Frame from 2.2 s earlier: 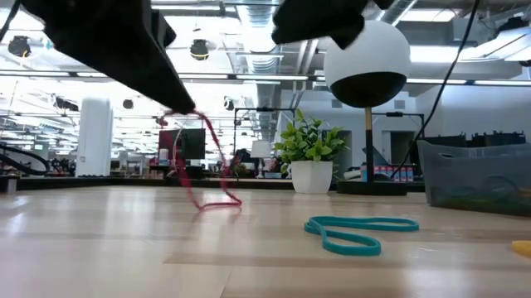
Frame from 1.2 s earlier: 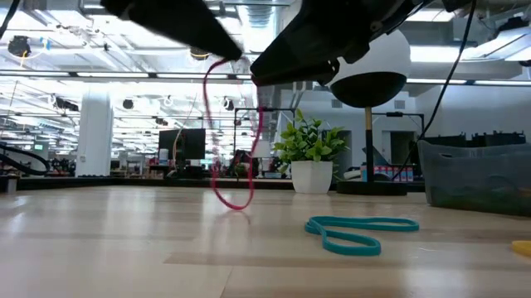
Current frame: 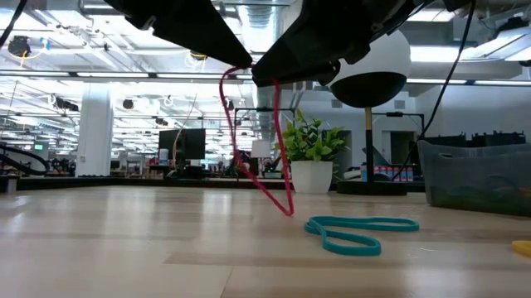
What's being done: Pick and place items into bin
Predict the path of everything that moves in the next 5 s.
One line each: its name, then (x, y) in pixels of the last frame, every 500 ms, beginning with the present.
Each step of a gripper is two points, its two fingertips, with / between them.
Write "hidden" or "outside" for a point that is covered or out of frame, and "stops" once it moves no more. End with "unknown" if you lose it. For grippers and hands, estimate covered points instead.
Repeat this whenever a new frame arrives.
pink rubber band: (259, 142) (258, 145) (316, 137) (385, 129) (443, 134) (502, 139) hidden hidden hidden hidden hidden
robot's left gripper: (251, 67)/(251, 67) (252, 77)/(252, 77) (249, 79)/(252, 80) (225, 102)/(227, 105) (225, 103)/(227, 106) (226, 103)/(227, 105) (226, 103)/(228, 105) (239, 96)/(238, 93) (285, 131)/(289, 130) (316, 192)/(323, 194) (329, 227)/(338, 234)
robot's right gripper: (257, 76)/(258, 82) (266, 92)/(266, 92) (268, 101)/(268, 101) (371, 68)/(371, 68) (492, 114)/(492, 114) (527, 133)/(529, 132) (510, 144)/(518, 139) (494, 161)/(500, 157) (456, 121)/(460, 120) (403, 90)/(403, 93) (366, 75)/(367, 79)

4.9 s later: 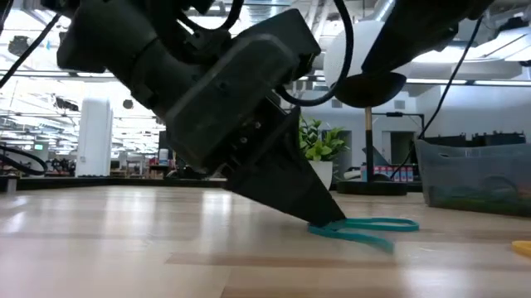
teal rubber band: (362, 232) (353, 232) (325, 147) (297, 62) (299, 69) (295, 101) (397, 153) (487, 144) (504, 137) (504, 148) hidden
robot's left gripper: (330, 221)/(340, 226) (314, 242)/(314, 242) (282, 96)/(282, 96) (290, 48)/(290, 48) (296, 42)/(296, 42) (303, 57)/(305, 57) (276, 92)/(281, 95) (270, 116)/(275, 119) (271, 122)/(276, 124) (310, 100)/(315, 96) (325, 86)/(330, 79)
robot's right gripper: (367, 74)/(367, 79) (368, 75)/(368, 80) (332, 60)/(332, 66) (316, 64)/(317, 70) (309, 63)/(310, 68) (312, 68)/(312, 69) (405, 130)/(405, 130) outside outside outside outside

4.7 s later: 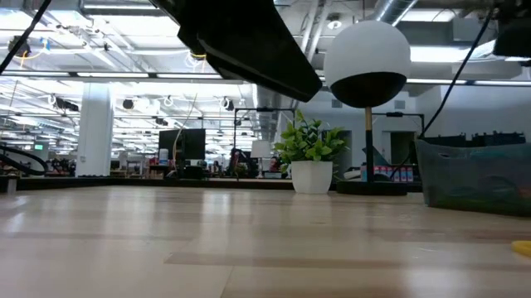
yellow rubber band: (524, 248) (524, 248) (524, 248) (524, 248) (524, 248) (521, 244) (507, 208) (479, 198) (436, 182) (415, 118) (417, 122)
robot's left gripper: (313, 97)/(319, 93) (354, 51)/(360, 36) outside outside outside outside outside (444, 159)/(444, 159) (375, 127)/(375, 127) (426, 14)/(426, 14) (429, 16)/(429, 16)
robot's right gripper: outside outside (492, 123)/(497, 121) (466, 96)/(471, 95) (466, 96)/(471, 95) (466, 96)/(471, 95) (466, 97)/(470, 96) (465, 109)/(465, 112) outside (463, 81)/(458, 81) (445, 88)/(439, 88)

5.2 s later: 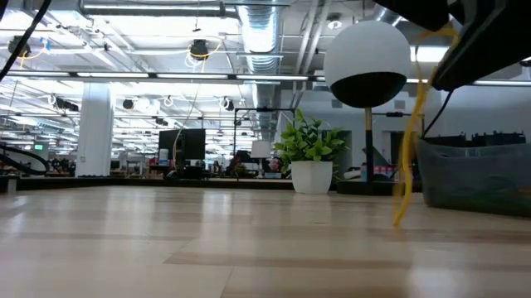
yellow rubber band: (419, 128) (437, 132) (443, 143) (437, 162) (473, 166) hidden hidden hidden hidden hidden hidden
robot's left gripper: (437, 22)/(437, 22) (436, 27)/(436, 27) (445, 43)/(445, 43) (405, 71)/(414, 77) (355, 99)/(360, 107) (291, 112)/(292, 120) (232, 83)/(232, 91) outside outside outside outside
robot's right gripper: (442, 89)/(436, 89) (443, 89)/(437, 89) (450, 99)/(449, 99) (421, 116)/(421, 116) (529, 117)/(529, 117) outside outside outside outside outside outside

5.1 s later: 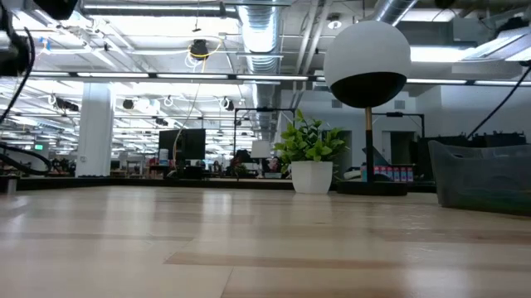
robot's left gripper: outside outside outside (105, 24)/(96, 16) (103, 43)/(94, 37) stops

